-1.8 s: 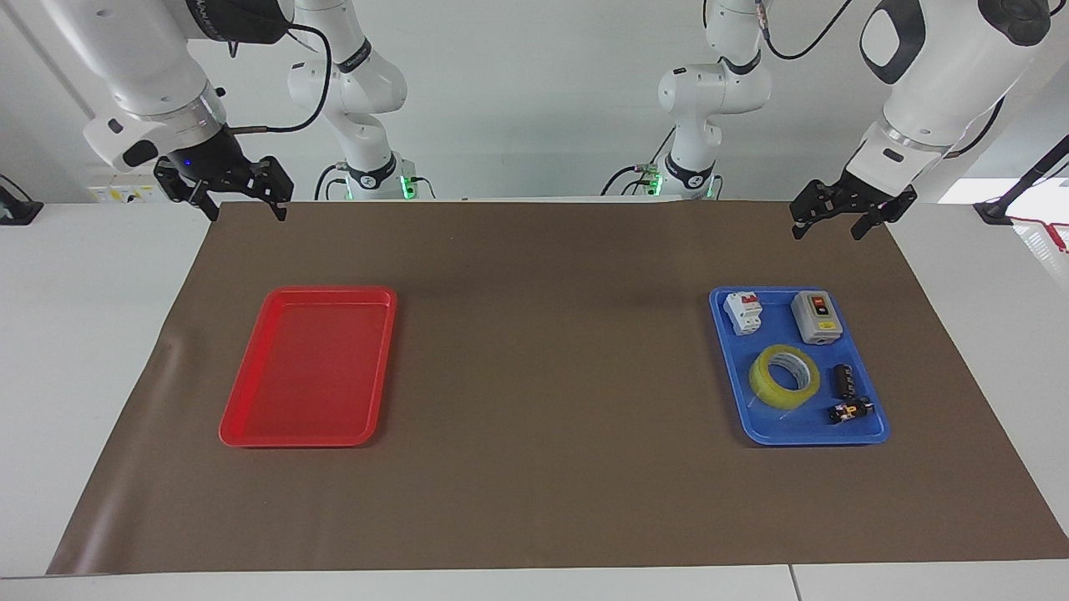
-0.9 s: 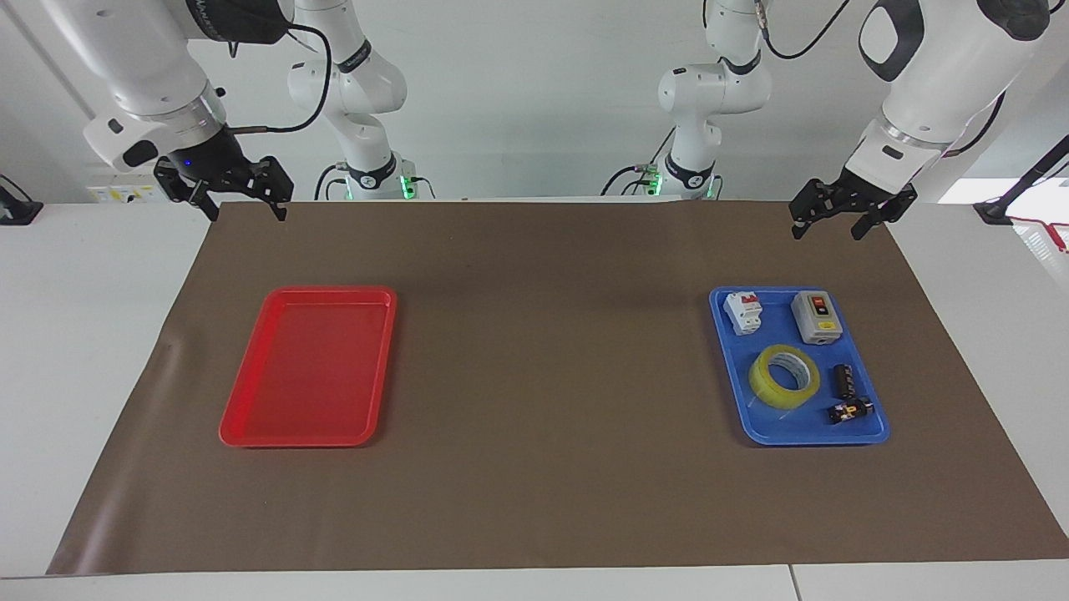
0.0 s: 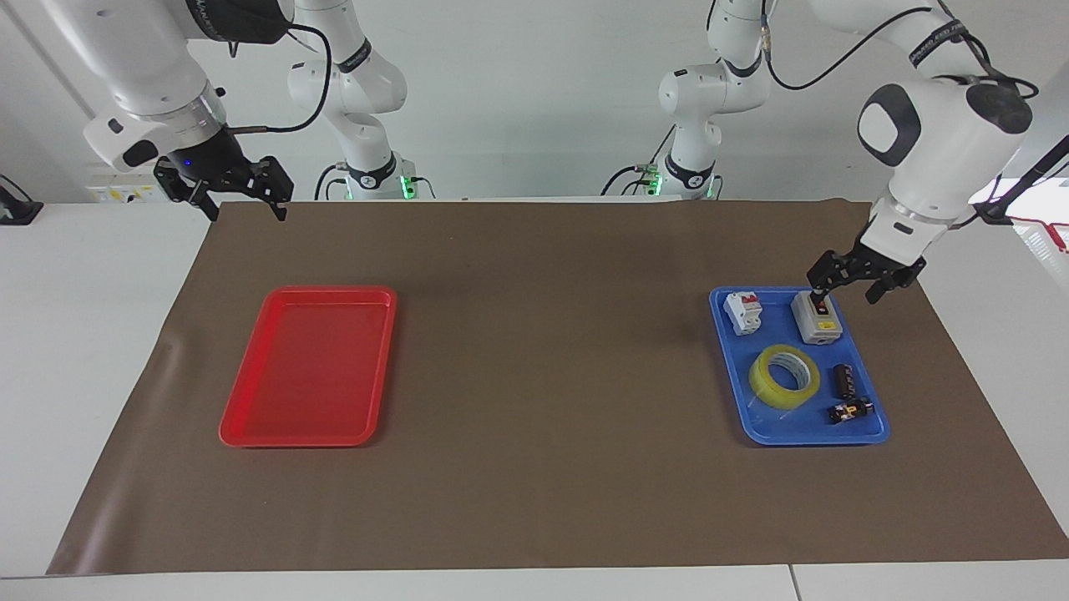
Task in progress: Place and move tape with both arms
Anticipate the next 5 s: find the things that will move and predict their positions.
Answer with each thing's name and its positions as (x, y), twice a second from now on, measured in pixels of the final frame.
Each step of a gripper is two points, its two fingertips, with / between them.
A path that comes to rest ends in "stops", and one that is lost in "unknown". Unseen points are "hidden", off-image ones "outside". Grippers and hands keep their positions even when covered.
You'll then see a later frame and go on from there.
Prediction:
yellow tape roll: (783, 377) (783, 377) (783, 377) (787, 371) (691, 349) (575, 347) (543, 357) stops
robot's left gripper: (821, 301)/(873, 299) (812, 360)/(853, 354) (799, 372)/(830, 367) (805, 370)/(815, 369) (742, 341)/(753, 338) (581, 333)/(592, 330) (555, 355)/(565, 351) (583, 362)/(625, 342) (775, 275)/(825, 263) (806, 229)/(859, 224) (788, 228)/(842, 225)
robot's right gripper: (216, 215)/(280, 215) (216, 215)/(280, 215) (216, 215)/(280, 215) (216, 215)/(280, 215) (216, 215)/(280, 215) (217, 216)/(280, 216) (219, 217)/(282, 217) (230, 221)/(292, 218) (365, 286)/(422, 278) (488, 344)/(536, 340) (494, 372)/(538, 362)

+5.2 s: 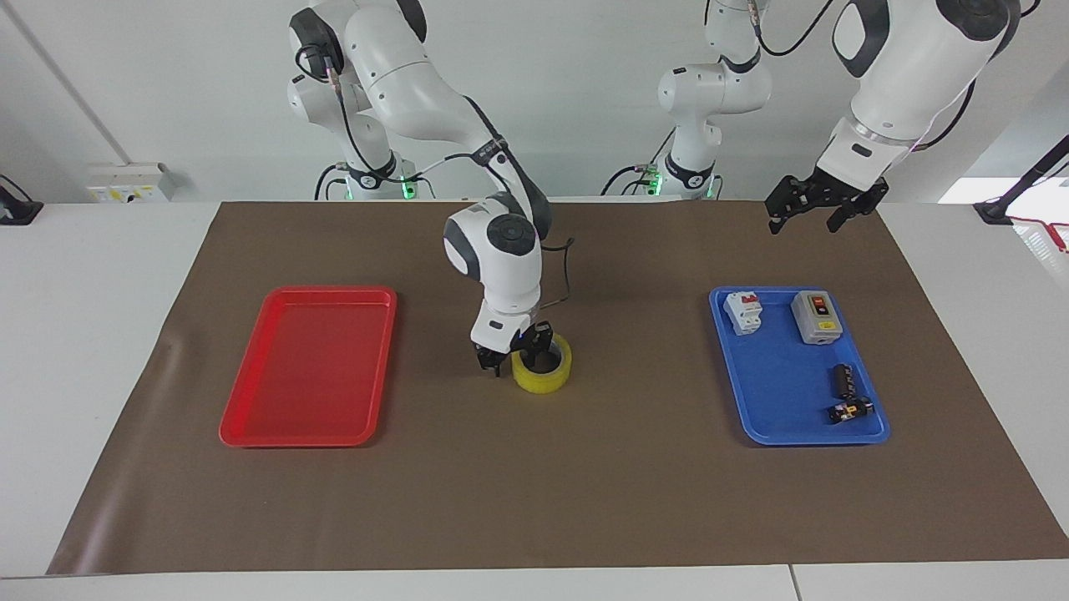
yellow tape roll: (541, 361) (524, 355) (400, 337) (309, 354) stops
robot's right gripper: (498, 374)/(531, 365) (498, 368)/(508, 366) (357, 353)/(370, 349) (278, 371)/(290, 367) (285, 370)/(296, 366) (289, 372)/(301, 367) (281, 372)/(295, 366) (240, 334)/(298, 326) (209, 236)/(271, 241) (206, 221)/(262, 227) (215, 220)/(272, 225)

